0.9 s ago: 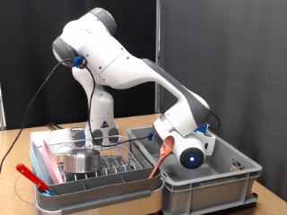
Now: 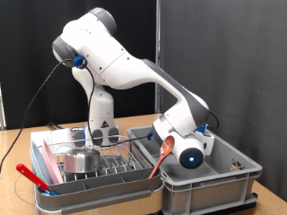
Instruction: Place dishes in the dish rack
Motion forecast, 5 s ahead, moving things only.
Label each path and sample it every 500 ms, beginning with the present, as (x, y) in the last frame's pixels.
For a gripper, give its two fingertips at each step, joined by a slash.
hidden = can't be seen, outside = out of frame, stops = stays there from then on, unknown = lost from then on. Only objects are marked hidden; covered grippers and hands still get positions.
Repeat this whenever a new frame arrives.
clear wine glass: hidden hidden hidden hidden hidden hidden (183, 101) (181, 96) (163, 89) (154, 82) (144, 75)
gripper: (194, 132)/(173, 128) (188, 131)/(179, 129) (185, 130)/(182, 130) (189, 127)/(187, 127) (198, 117)/(195, 117) (195, 113)/(192, 113) (186, 97)/(183, 97) (183, 81)/(180, 82) (176, 79)/(173, 80) (160, 68)/(157, 69) (151, 64)/(148, 64)

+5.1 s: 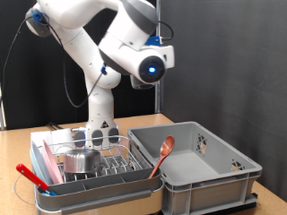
clear wine glass: (142, 73) (122, 73) (113, 82) (103, 84) (100, 88) (97, 92) (97, 110) (96, 126) (95, 133) stops
gripper: (152, 63)/(149, 63) (137, 54)/(133, 54) (121, 58)/(118, 58) (114, 65)/(111, 65) (105, 69)/(102, 68) (102, 72)/(99, 71) (100, 79)/(96, 79) (99, 94)/(95, 94) (99, 103)/(96, 102) (98, 108)/(95, 108) (98, 114)/(95, 114)

